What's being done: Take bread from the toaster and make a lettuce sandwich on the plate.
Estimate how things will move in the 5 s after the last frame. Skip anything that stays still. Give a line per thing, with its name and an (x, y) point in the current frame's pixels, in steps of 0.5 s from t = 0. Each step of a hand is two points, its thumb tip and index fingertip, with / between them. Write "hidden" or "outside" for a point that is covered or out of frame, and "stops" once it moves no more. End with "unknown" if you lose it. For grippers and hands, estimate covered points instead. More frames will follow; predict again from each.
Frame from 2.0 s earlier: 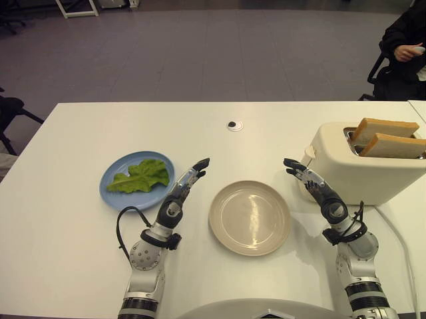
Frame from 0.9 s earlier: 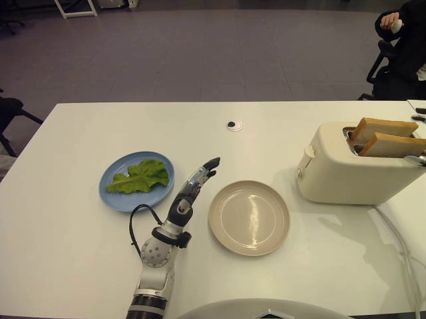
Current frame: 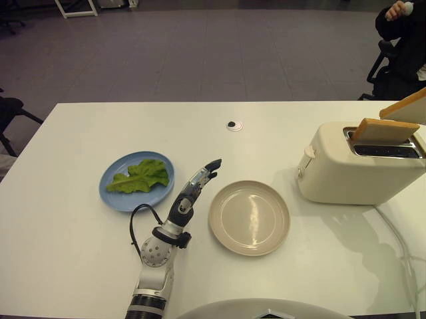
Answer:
white bread slice: (414, 111) (320, 156) (242, 204) (242, 216) (249, 217) (249, 217) (249, 217) (249, 217) (249, 217) (246, 215) (246, 214)
green lettuce leaf: (140, 177) (140, 177) (140, 177) (140, 177) (140, 177) (140, 177) (140, 177) (149, 175) (227, 190) (255, 215) (258, 213)
left robot hand: (184, 207)/(222, 159) (181, 204)/(219, 158) (179, 201)/(217, 155) (178, 200)/(216, 154) (174, 199)/(213, 152) (151, 177)/(141, 142) (132, 187)/(132, 171) (139, 180)/(138, 167) (212, 193)/(213, 182) (244, 219)/(244, 203) (255, 225)/(249, 191)
right robot hand: outside (345, 157)/(340, 142) (254, 201)/(246, 190) (257, 223)/(244, 202) (268, 250)/(242, 201) (288, 233)/(255, 178) (291, 229)/(258, 173) (292, 228)/(259, 173) (293, 219)/(262, 166) (290, 218)/(259, 165) (301, 213)/(271, 156)
person's hand: (404, 6)/(400, 15) (425, 26)/(423, 36) (425, 44)/(424, 54) (425, 45)/(423, 54) (425, 45)/(421, 53) (425, 42)/(422, 50) (425, 42)/(422, 49) (424, 42)/(421, 49) (424, 43)/(421, 50) (424, 43)/(420, 50) (423, 38)/(418, 46)

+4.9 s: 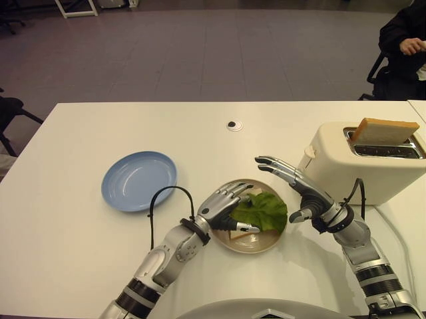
white bread slice: (383, 135) (383, 135) (383, 135) (382, 133) (366, 115) (297, 158) (247, 190) (247, 192) (244, 206) (248, 208) (248, 211)
left robot hand: (260, 230)/(252, 198) (239, 207)/(238, 163) (234, 213)/(239, 172) (235, 215)/(240, 175) (208, 197)/(218, 159) (201, 192)/(213, 155) (200, 191)/(212, 155) (206, 196)/(218, 159) (216, 209)/(228, 167) (212, 225)/(222, 179) (233, 247)/(244, 207)
right robot hand: (290, 220)/(258, 166) (347, 183)/(326, 114) (385, 138)/(393, 115) (385, 132)/(391, 120) (379, 112)/(384, 96) (305, 158)/(306, 143) (251, 193)/(251, 179) (252, 197)/(251, 183) (249, 216)/(246, 201) (254, 221)/(251, 208) (253, 223)/(249, 209)
person's hand: (424, 43)/(420, 50) (417, 19)/(410, 29) (397, 17)/(390, 29) (401, 10)/(394, 23) (421, 13)/(417, 24) (425, 31)/(423, 41) (425, 45)/(423, 54) (425, 46)/(422, 56) stops

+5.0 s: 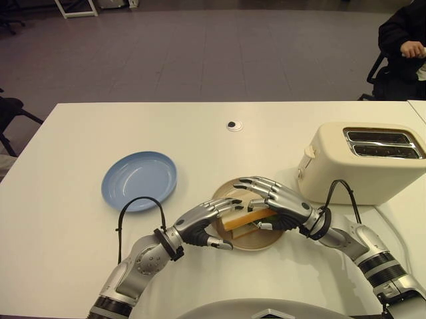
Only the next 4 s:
white bread slice: (248, 213) (249, 214) (249, 212) (249, 212) (249, 212) (245, 198) (248, 171) (248, 165) (248, 165)
white bread slice: (248, 211) (250, 215) (250, 214) (249, 213) (249, 214) (246, 200) (248, 170) (248, 164) (248, 164)
green lettuce leaf: (259, 211) (261, 210) (262, 208) (263, 207) (263, 207) (258, 194) (260, 170) (260, 165) (260, 165)
beige plate: (249, 213) (249, 213) (250, 212) (250, 211) (250, 211) (246, 198) (249, 170) (250, 165) (250, 165)
left robot hand: (233, 247)/(244, 207) (239, 252)/(248, 211) (247, 247)/(252, 201) (236, 257)/(240, 225) (212, 280)/(216, 274) (231, 249)/(234, 242) (230, 212)/(233, 204) (200, 209)/(222, 168) (177, 204)/(213, 153)
right robot hand: (253, 223)/(249, 209) (282, 233)/(254, 185) (295, 227)/(262, 172) (295, 242)/(271, 205) (288, 274)/(280, 266) (272, 255)/(264, 247) (263, 219)/(259, 211) (307, 226)/(261, 188) (342, 208)/(278, 160)
person's hand: (423, 47)/(419, 56) (423, 41)/(418, 48) (422, 39)/(417, 47) (420, 40)/(415, 49) (418, 43)/(413, 53) (414, 52)/(409, 62) (418, 47)/(413, 57) (422, 43)/(419, 53) (423, 41)/(422, 51)

